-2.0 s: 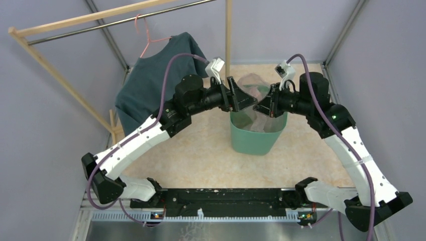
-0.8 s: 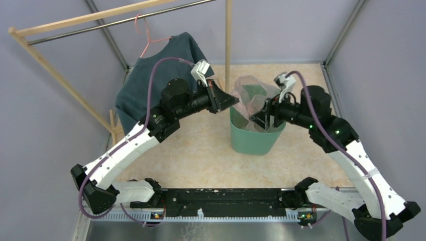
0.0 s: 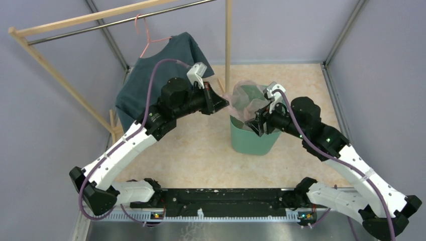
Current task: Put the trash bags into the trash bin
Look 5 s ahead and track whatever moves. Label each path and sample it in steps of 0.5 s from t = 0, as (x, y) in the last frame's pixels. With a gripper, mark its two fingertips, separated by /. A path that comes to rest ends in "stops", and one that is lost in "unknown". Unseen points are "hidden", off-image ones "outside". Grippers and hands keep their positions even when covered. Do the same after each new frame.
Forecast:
translucent pink trash bag: (252, 105) (250, 104) (248, 101) (245, 99) (245, 99) (248, 100) (255, 106) (260, 107) (259, 109) (259, 114) (259, 117)
robot's left gripper: (228, 102)/(228, 102) (224, 100)/(224, 100) (219, 101)/(219, 101) (217, 107)/(217, 107) (214, 109)/(214, 109) (214, 113)/(214, 113) (208, 112)/(208, 112) (206, 113)/(206, 113) (201, 113)/(201, 113) (203, 129)/(203, 129) (200, 130)/(200, 130)
robot's right gripper: (246, 121)/(254, 113) (241, 122)/(242, 120) (238, 113)/(242, 112) (223, 114)/(226, 113) (233, 104)/(237, 103) (238, 101)/(238, 101) (304, 105)/(304, 105) (324, 107)/(324, 107) (331, 115)/(332, 115) (317, 126)/(319, 128) (324, 134)/(326, 136)

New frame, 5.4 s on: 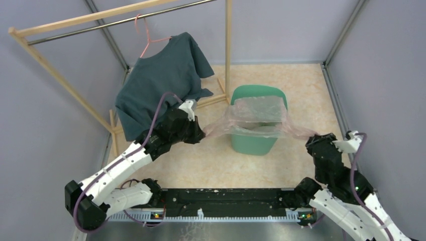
translucent pink trash bag: (258, 119) (257, 117) (257, 116) (255, 116) (254, 116) (254, 115) (255, 113) (257, 112) (257, 112) (258, 110) (259, 108)
robot's left gripper: (204, 135)/(204, 135) (201, 127)/(212, 129) (199, 114)/(216, 120) (210, 116)/(223, 122) (210, 115)/(222, 120) (207, 112)/(222, 118) (204, 109)/(221, 115) (218, 93)/(234, 103) (224, 93)/(242, 104) (226, 92)/(235, 97) (232, 90)/(232, 90)
robot's right gripper: (313, 134)/(316, 137) (305, 119)/(320, 129) (300, 115)/(322, 112) (280, 113)/(296, 105) (271, 115)/(290, 104) (275, 112)/(291, 104) (281, 96)/(281, 96) (276, 93)/(276, 93) (281, 91)/(281, 91) stops

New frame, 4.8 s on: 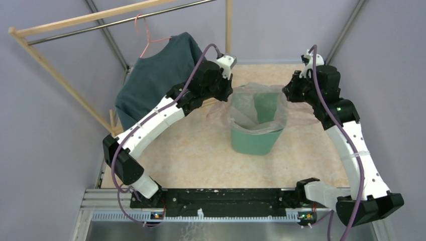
robot's left gripper: (231, 90)/(232, 91) (230, 85)/(230, 85) (225, 85)/(228, 86) (219, 86)/(235, 94) (224, 90)/(238, 96) (230, 86)/(235, 88) (229, 83)/(236, 85) (231, 80)/(234, 81) (233, 87)/(233, 87) (214, 94)/(223, 95) (198, 106)/(214, 107)
robot's right gripper: (284, 89)/(284, 89) (282, 89)/(282, 89) (279, 85)/(290, 85) (285, 89)/(305, 87) (285, 92)/(296, 90) (290, 87)/(292, 87) (292, 86)/(293, 86) (293, 85)/(294, 85) (289, 93)/(289, 93) (291, 101)/(307, 105) (307, 107)/(324, 118)

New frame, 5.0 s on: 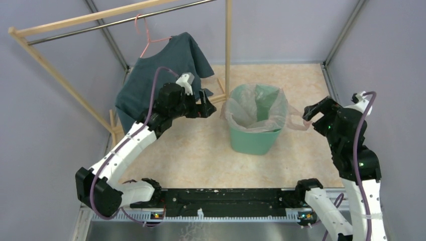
robot's left gripper: (199, 108)/(215, 108) (209, 119)/(222, 113) (220, 123)/(228, 114) (226, 119)/(229, 116) (222, 121)/(222, 121) (223, 134)/(223, 134) (220, 139)/(220, 139) (221, 144)/(221, 144) (215, 145)/(216, 144) stops
robot's right gripper: (307, 107)/(324, 119) (296, 117)/(304, 132) (294, 125)/(295, 129) (293, 128)/(293, 128) (295, 134)/(295, 134) (287, 137)/(288, 138) (289, 135)/(291, 136) (286, 133)/(293, 137) (297, 102)/(317, 108) (250, 111)/(257, 109) (230, 111)/(238, 110)

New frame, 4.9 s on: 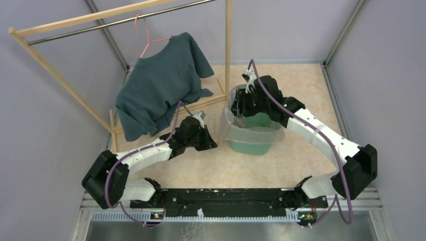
translucent pink trash bag: (255, 115) (255, 115) (255, 115) (255, 114) (256, 114) (262, 109) (276, 93) (275, 66) stops
green trash bin: (255, 119) (255, 119) (255, 119) (257, 118) (258, 117) (264, 113) (278, 98) (278, 73) stops
robot's left gripper: (217, 146)/(217, 146) (217, 147)/(217, 147) (217, 147)/(218, 147) (218, 147)/(218, 147) (212, 149)/(220, 148) (201, 144)/(215, 142) (195, 137)/(209, 137) (193, 135)/(209, 136) (192, 134)/(208, 135) (190, 135)/(205, 136) (178, 114)/(195, 119)
robot's right gripper: (229, 112)/(236, 110) (256, 108)/(270, 104) (243, 119)/(251, 118) (237, 125)/(246, 123) (248, 119)/(262, 116) (249, 118)/(265, 117) (268, 100)/(283, 102) (263, 72)/(279, 75) (267, 62)/(286, 64) (270, 61)/(290, 62) (279, 97)/(301, 92)

